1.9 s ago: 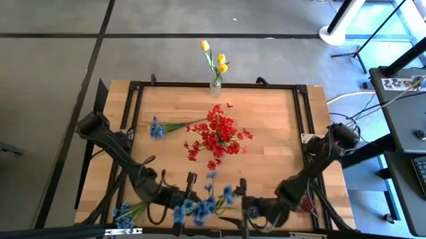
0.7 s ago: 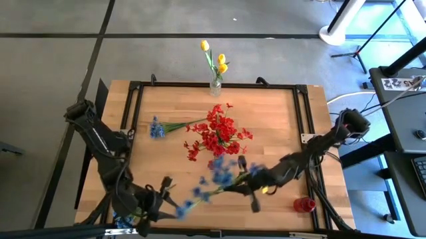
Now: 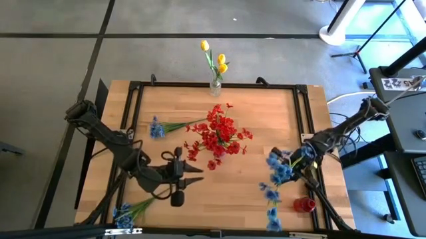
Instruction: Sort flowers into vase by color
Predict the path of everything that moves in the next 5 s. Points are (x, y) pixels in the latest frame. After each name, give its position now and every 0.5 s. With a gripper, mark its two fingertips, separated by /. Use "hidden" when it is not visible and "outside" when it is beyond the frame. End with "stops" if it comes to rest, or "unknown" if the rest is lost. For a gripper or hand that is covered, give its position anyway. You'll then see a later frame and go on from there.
sparse blue flower bunch: (287, 179) (324, 190) (338, 201) (333, 206) (326, 209) (317, 211) (313, 206) (317, 199) (319, 198) (321, 196) (322, 193)
robot's left gripper: (203, 172)/(203, 178) (204, 172)/(204, 178) (210, 165)/(211, 171) (212, 161)/(212, 167) (209, 167)/(210, 173) (210, 165)/(211, 171) (210, 165)/(211, 170) (209, 166)/(210, 171) (209, 166)/(209, 171) (199, 165)/(201, 169) (185, 158)/(188, 160)
robot's right gripper: (276, 186)/(275, 186) (316, 197)/(315, 197) (330, 213)/(330, 212) (322, 217)/(322, 217) (317, 219)/(316, 218) (313, 218)/(308, 215) (311, 213)/(305, 209) (310, 202)/(306, 197) (315, 200)/(310, 195) (316, 185)/(313, 180) (316, 173)/(314, 168)

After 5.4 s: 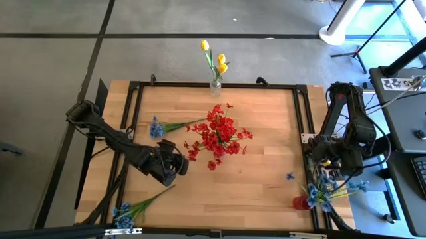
dense blue flower bunch: (172, 127) (172, 127) (172, 127) (172, 126) (173, 126) (168, 119) (164, 112) (164, 108) (165, 102) (165, 97) (168, 92)
robot's left gripper: (181, 155)/(184, 156) (180, 147)/(184, 148) (178, 138)/(183, 138) (174, 133)/(179, 131) (173, 130)/(178, 128) (158, 124)/(164, 124) (166, 112)/(171, 109) (160, 117)/(163, 112) (162, 109)/(163, 104) (159, 107)/(160, 104) (166, 84)/(166, 84)
robot's right gripper: (318, 167)/(317, 163) (319, 162)/(317, 157) (307, 161)/(303, 148) (299, 154)/(297, 140) (297, 145)/(296, 131) (298, 147)/(296, 133) (298, 147)/(296, 133) (296, 154)/(294, 140) stops

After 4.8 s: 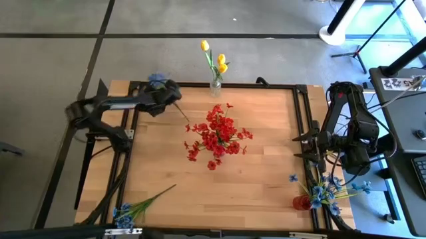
dense blue flower bunch: (165, 92) (173, 93) (176, 92) (181, 93) (202, 97) (223, 102) (238, 101) (313, 151) (311, 179) (308, 208) (298, 215)
robot's left gripper: (164, 93)/(164, 92) (174, 92)/(174, 92) (175, 97)/(175, 97) (186, 93)/(186, 94) (195, 94)/(195, 94) (224, 103)/(224, 103) (225, 107)/(226, 113) (193, 160)/(189, 170) (193, 178)/(188, 188) (207, 193)/(202, 202) (214, 188)/(210, 197)
robot's right gripper: (294, 155)/(293, 141) (296, 142)/(296, 128) (281, 122)/(285, 108) (241, 113)/(243, 97) (223, 110)/(226, 93) (219, 114)/(220, 100) (226, 107)/(226, 106) (282, 156)/(282, 155) (299, 219)/(299, 218) (300, 225)/(299, 224) (296, 222)/(295, 222)

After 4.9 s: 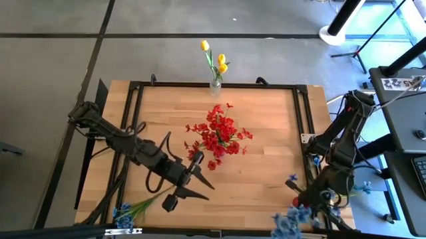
sparse blue flower bunch: (325, 191) (325, 191) (325, 191) (326, 195) (327, 197) (327, 198) (328, 198) (328, 199) (325, 200) (323, 201) (322, 199)
dense blue flower bunch: (294, 220) (315, 199) (292, 150) (298, 167) (304, 182) (307, 188) (308, 195) (313, 200) (314, 201) (309, 198) (306, 192)
red vase: (304, 203) (304, 203) (304, 203) (304, 203) (304, 203) (303, 203) (303, 203) (301, 199) (299, 195) (297, 192) (296, 191)
robot's left gripper: (213, 190)/(208, 200) (219, 179)/(215, 188) (220, 177)/(217, 186) (222, 178)/(218, 187) (225, 172)/(221, 180) (227, 166)/(224, 175) (226, 167)/(223, 176) (226, 166)/(223, 175) (227, 163)/(225, 172) (227, 163)/(225, 172) (228, 160)/(226, 168)
robot's right gripper: (296, 223)/(295, 223) (308, 208)/(307, 207) (285, 164)/(285, 163) (295, 184)/(294, 184) (298, 193)/(297, 192) (303, 197)/(303, 196) (305, 202)/(304, 202) (307, 203)/(306, 203) (306, 200)/(306, 200) (299, 196)/(299, 196) (299, 194)/(295, 189)

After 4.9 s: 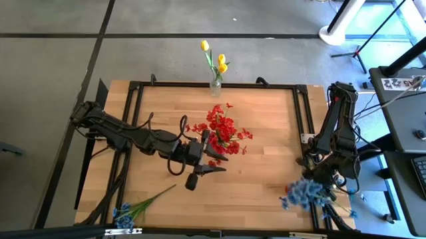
dense blue flower bunch: (305, 193) (310, 191) (310, 190) (312, 186) stops
red flower bouquet: (218, 137) (218, 137) (218, 137) (218, 137) (217, 138) (211, 143) (214, 140) (224, 133) stops
robot's left gripper: (227, 161)/(225, 170) (228, 159)/(226, 168) (227, 165)/(224, 173) (226, 163)/(224, 172) (209, 173)/(210, 178) (183, 194)/(187, 198) (203, 163)/(206, 168) (214, 151)/(216, 157) (205, 140)/(208, 148) (186, 199)/(186, 206) (159, 199)/(163, 204)
robot's right gripper: (298, 194)/(295, 191) (306, 196)/(298, 187) (306, 193)/(305, 193) (304, 190)/(301, 187) (317, 189)/(305, 177) (318, 184)/(306, 172) (316, 180)/(304, 168) (315, 180)/(304, 167) (313, 179)/(303, 166) (313, 161)/(304, 146) (307, 151)/(301, 135)

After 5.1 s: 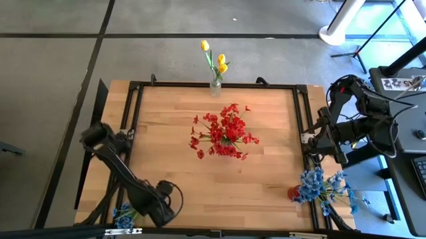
leafy blue flower bunch: (137, 209) (137, 209) (148, 192) (177, 160) (209, 124) (230, 99) (234, 90) (238, 81) (242, 75) (262, 74) (269, 106)
robot's left gripper: (157, 199)/(160, 204) (146, 196)/(150, 200) (155, 180)/(155, 180) (193, 174)/(193, 175) (221, 144)/(221, 145) (235, 98)/(236, 99) (240, 90)/(240, 90) (241, 96)/(242, 96) (242, 99)/(242, 102) (235, 75)/(238, 84) (202, 52)/(208, 65)
robot's right gripper: (307, 151)/(301, 135) (306, 152)/(301, 136) (306, 155)/(300, 139) (301, 149)/(300, 132) (298, 136)/(298, 121) (277, 105)/(279, 96) (246, 81)/(245, 77) (238, 80)/(234, 78) (235, 81)/(234, 80) (252, 76)/(252, 76) (256, 112)/(256, 111)

